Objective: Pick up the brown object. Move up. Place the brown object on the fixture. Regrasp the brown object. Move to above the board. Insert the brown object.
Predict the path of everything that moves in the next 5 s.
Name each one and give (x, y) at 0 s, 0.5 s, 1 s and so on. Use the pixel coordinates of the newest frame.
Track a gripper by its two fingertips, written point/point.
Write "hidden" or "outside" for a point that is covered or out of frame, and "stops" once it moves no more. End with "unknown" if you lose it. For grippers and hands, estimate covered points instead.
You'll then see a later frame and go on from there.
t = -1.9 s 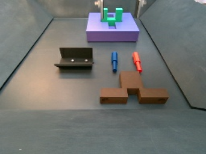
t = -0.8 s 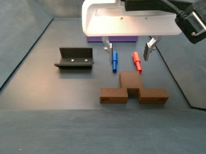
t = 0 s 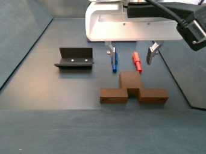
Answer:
gripper: (114, 62)/(146, 62) (114, 65)/(146, 65) (115, 66)/(146, 67) (115, 68)/(145, 69) (114, 73)/(141, 74) (114, 77)/(139, 78) (114, 78)/(140, 79) (122, 79)/(133, 80) (120, 79)/(132, 79) (122, 79)/(133, 79) (123, 75)/(135, 76)

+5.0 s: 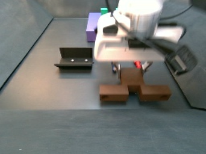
brown T-shaped block: (134, 86) (137, 78) (135, 78) (122, 71) (113, 63) (105, 54) (97, 46) (90, 43) (83, 43) (78, 45) (78, 49)
gripper: (123, 75)/(135, 76) (125, 68)/(138, 68) (123, 67)/(136, 67) (113, 60)/(126, 60) (105, 51)/(118, 52) (96, 35)/(110, 37) (92, 28)/(105, 30) (85, 27)/(96, 29) (78, 31)/(89, 31) (71, 30)/(82, 32) (73, 38)/(84, 40)

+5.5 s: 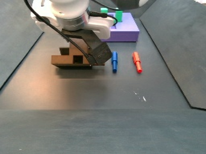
gripper: (69, 40)/(88, 42) (60, 32)/(84, 34) (56, 27)/(82, 27) (56, 24)/(82, 25) (61, 22)/(85, 22) (62, 27)/(85, 27) (63, 35)/(86, 34) (65, 39)/(87, 39) (64, 44)/(87, 44) (64, 46)/(87, 46) (71, 47)/(81, 46)

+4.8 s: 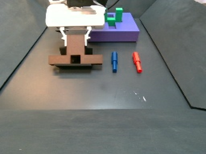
brown T-shaped block: (76, 52) (74, 52) (73, 51) (73, 46) (68, 21) hidden hidden hidden hidden hidden hidden
gripper: (68, 47)/(83, 46) (70, 46)/(81, 46) (68, 46)/(79, 46) (69, 46)/(80, 46) (62, 15)/(74, 15) outside outside outside outside outside outside

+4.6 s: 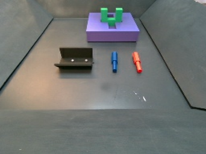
brown T-shaped block: hidden hidden hidden hidden hidden (110, 0) (111, 0) (113, 3) (113, 6) (112, 11) (112, 14)
gripper: outside outside outside outside outside outside outside outside outside (111, 1)/(111, 4) (111, 4)/(111, 7)

